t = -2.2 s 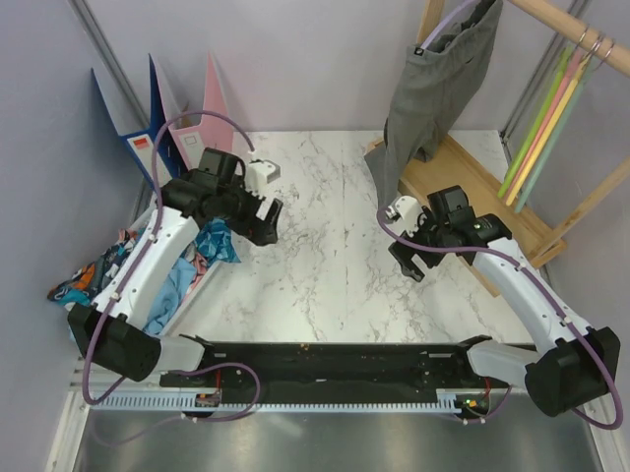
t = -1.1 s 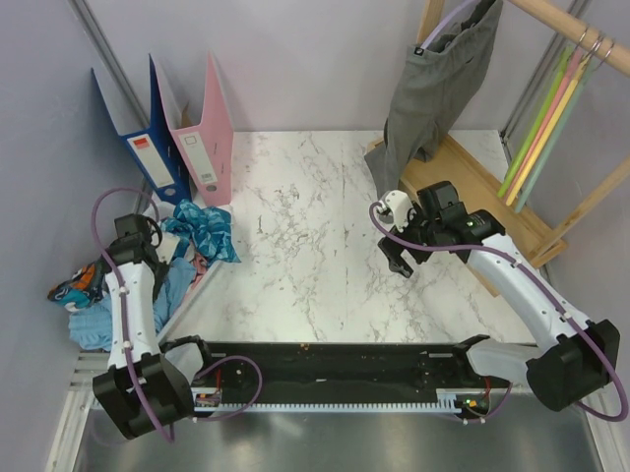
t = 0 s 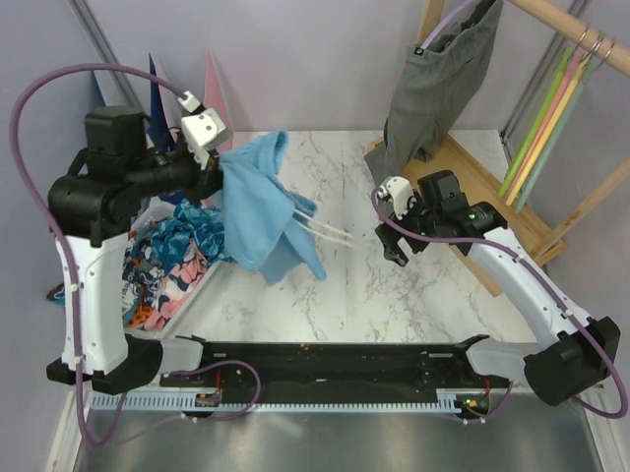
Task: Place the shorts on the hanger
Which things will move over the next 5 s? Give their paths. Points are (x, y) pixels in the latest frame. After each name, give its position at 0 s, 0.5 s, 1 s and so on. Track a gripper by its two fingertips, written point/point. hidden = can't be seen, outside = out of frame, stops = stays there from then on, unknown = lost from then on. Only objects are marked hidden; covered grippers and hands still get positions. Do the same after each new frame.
light blue shorts: (266, 209) (295, 234) (300, 275) (278, 296) (277, 297) (277, 297) (283, 287) (302, 260) (323, 243) (325, 258) (325, 256)
robot's left gripper: (235, 175)/(235, 175) (291, 200)/(291, 200) (276, 231)/(278, 240) (258, 223)/(261, 257) (270, 232)/(272, 259) (280, 235)/(286, 244) (282, 244)/(282, 244) (262, 171)/(262, 171) (259, 258)/(270, 276) (290, 287)/(285, 315) (306, 299)/(299, 316)
robot's right gripper: (386, 256)/(407, 232) (384, 256)/(405, 233) (383, 255)/(402, 233) (375, 270)/(386, 257) (333, 302)/(346, 295) (328, 300)/(334, 298) (337, 291)/(337, 291) (365, 194)/(365, 194) (394, 251)/(394, 251) (395, 273)/(395, 273) (398, 276)/(398, 276)

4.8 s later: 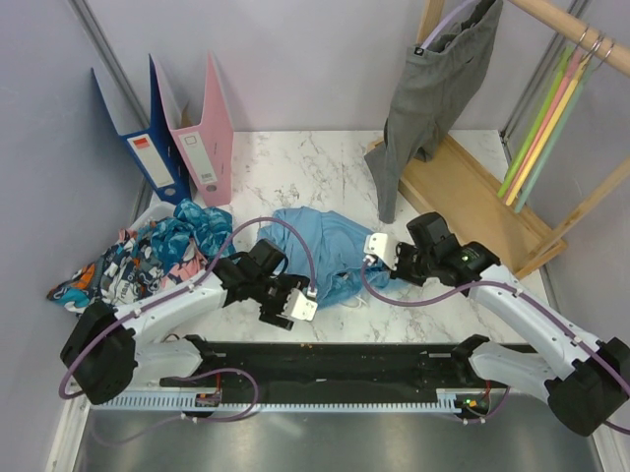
lime green hanger: (537, 120) (537, 120) (537, 120) (537, 120) (537, 120) (537, 120) (537, 120) (537, 120) (536, 114) (518, 87) (518, 87)
yellow hanger: (548, 131) (548, 131) (548, 131) (548, 131) (548, 131) (548, 131) (548, 131) (548, 131) (547, 129) (541, 125) (538, 123)
teal hanger: (554, 138) (554, 138) (554, 138) (554, 138) (554, 138) (554, 138) (554, 138) (554, 138) (554, 137) (549, 133) (544, 129)
robot's left gripper: (300, 295)/(290, 321) (298, 298)/(298, 298) (275, 288)/(275, 289) (289, 242)/(294, 271) (380, 167)/(388, 193) (492, 183)/(497, 197) (504, 177)/(507, 191) (506, 185)/(510, 196) (503, 179)/(505, 183) (493, 168)/(495, 170) (491, 168)/(492, 170)
robot's right gripper: (396, 272)/(396, 272) (404, 274)/(404, 274) (390, 282)/(391, 279) (390, 272)/(396, 231) (423, 188)/(463, 151) (541, 109)/(598, 116) (588, 90)/outside stops

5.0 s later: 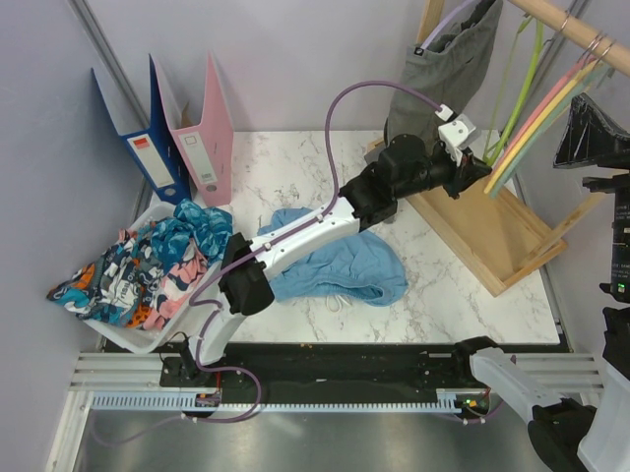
lime green hanger: (519, 88) (506, 71) (502, 68) (500, 67) (498, 67) (495, 68) (498, 69) (504, 72) (490, 96) (467, 130) (425, 154)
pink hanger: (535, 116) (535, 116) (541, 121) (546, 121) (550, 110) (541, 118) (530, 116) (526, 109) (527, 107) (529, 109) (524, 115)
yellow hanger: (537, 123) (538, 123) (544, 128) (550, 131) (554, 127) (545, 125) (534, 120) (530, 116) (532, 116) (535, 117) (533, 121)
teal hanger: (543, 129) (546, 132) (552, 136) (557, 138) (560, 135) (550, 132) (541, 126) (537, 123) (539, 123) (542, 124) (540, 128)
robot's left gripper: (491, 169)/(492, 170) (494, 154)/(495, 156) (485, 156)/(486, 157) (481, 150)/(481, 151) (479, 148)/(480, 150) (479, 149)/(479, 151) (481, 153)/(482, 155) (482, 152)/(482, 153) (477, 151)/(488, 182) (423, 160)/(435, 199) (326, 180)/(341, 225)
robot's right gripper: (584, 91)/outside (581, 91)/outside (509, 70)/(563, 80) (497, 74)/(538, 94) (515, 89)/(541, 113) (499, 94)/(519, 113) (498, 85)/(510, 98) (503, 89)/(503, 89) (504, 93)/(504, 93) (480, 141)/(480, 141) (448, 212)/(448, 212)

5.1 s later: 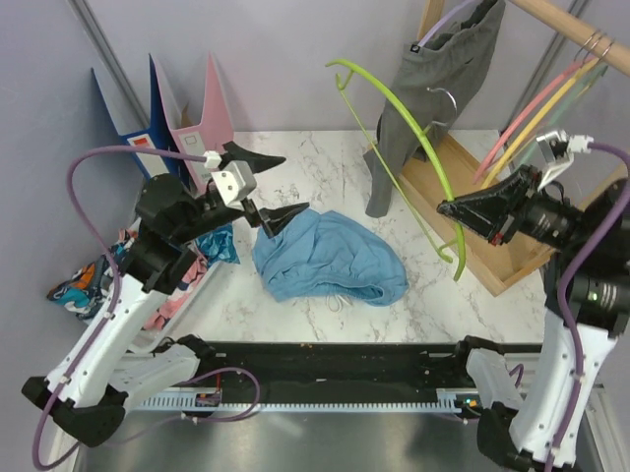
lime green hanger: (411, 159) (345, 169) (291, 132) (313, 214) (325, 251) (333, 264) (324, 259) (328, 257) (333, 266) (347, 288) (379, 293)
robot's left gripper: (288, 161)/(309, 203) (218, 178)/(250, 212) (199, 182)/(235, 213) (200, 197)/(234, 231) (237, 218)/(251, 257) (268, 262)/(268, 263) (273, 264)/(274, 266) (284, 261)/(284, 264) (283, 257)/(285, 277) (277, 288)/(275, 310) (285, 285)/(278, 304)
robot's right gripper: (444, 202)/(444, 202) (400, 191)/(400, 191) (342, 153)/(342, 153) (335, 225)/(335, 225) (359, 258)/(359, 258) (363, 271)/(363, 271) (358, 281)/(357, 240) (335, 266)/(334, 241) (337, 254)/(337, 254) (382, 285)/(382, 285) (386, 289)/(386, 289)

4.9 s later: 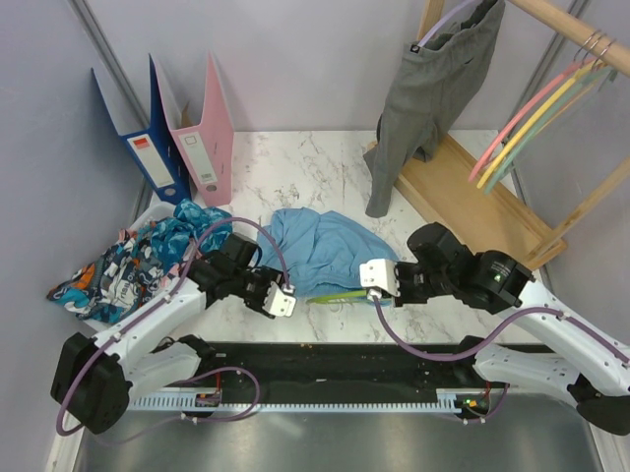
lime green hanger: (379, 294) (379, 290) (372, 281) (371, 269) (366, 264) (363, 264) (358, 263) (353, 260) (346, 263) (345, 280) (345, 286)
robot's left gripper: (286, 284)/(279, 304) (282, 289)/(281, 292) (296, 265)/(296, 265) (299, 259)/(299, 259) (301, 255)/(301, 255) (305, 249)/(305, 254) (300, 244)/(298, 270) (296, 241)/(293, 262) (301, 254)/(300, 260) (296, 266)/(295, 271) (296, 268)/(295, 273)
robot's right gripper: (386, 290)/(386, 290) (384, 285)/(384, 285) (383, 277)/(383, 277) (378, 266)/(378, 266) (366, 260)/(366, 260) (357, 258)/(357, 258) (346, 259)/(346, 259) (343, 256)/(343, 256) (339, 261)/(340, 256) (339, 244)/(358, 207) (363, 268)/(377, 251)

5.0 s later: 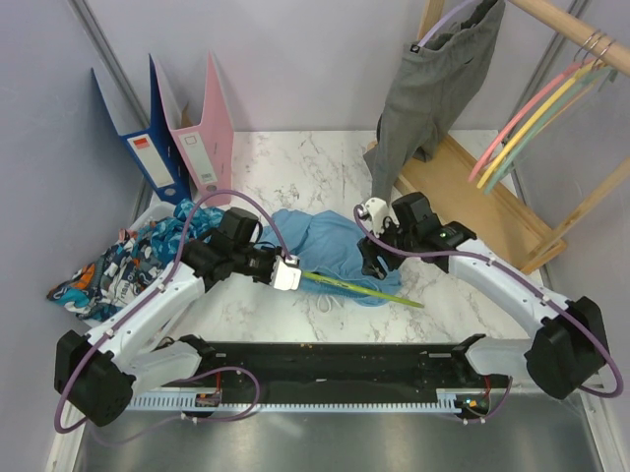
lime green hanger: (345, 286) (345, 286) (339, 273) (336, 258) (333, 259) (332, 250) (326, 249) (315, 250) (315, 251) (315, 253) (315, 256)
pink hanger: (519, 117) (519, 117) (519, 117) (519, 117) (519, 117) (519, 117) (517, 118) (518, 119) (540, 121) stops
yellow hanger: (532, 123) (532, 123) (532, 123) (532, 123) (532, 123) (532, 123) (534, 125) (541, 129) (548, 129) stops
teal hanger: (539, 129) (539, 129) (539, 129) (539, 129) (539, 129) (539, 129) (542, 130) (549, 135) (560, 139) stops
robot's left gripper: (296, 268)/(295, 273) (297, 268)/(295, 274) (288, 262)/(287, 268) (271, 255)/(271, 260) (264, 256)/(265, 262) (267, 253)/(267, 258) (285, 246)/(285, 252) (278, 248)/(278, 253) (289, 248)/(288, 254) stops
robot's right gripper: (363, 271)/(377, 254) (363, 289)/(374, 273) (383, 271)/(383, 271) (400, 256)/(400, 256) (408, 254)/(408, 254) (412, 250)/(412, 250) (412, 245)/(412, 245) (402, 251)/(416, 225) (394, 270)/(395, 248) (365, 279)/(362, 260) (359, 278)/(357, 262)

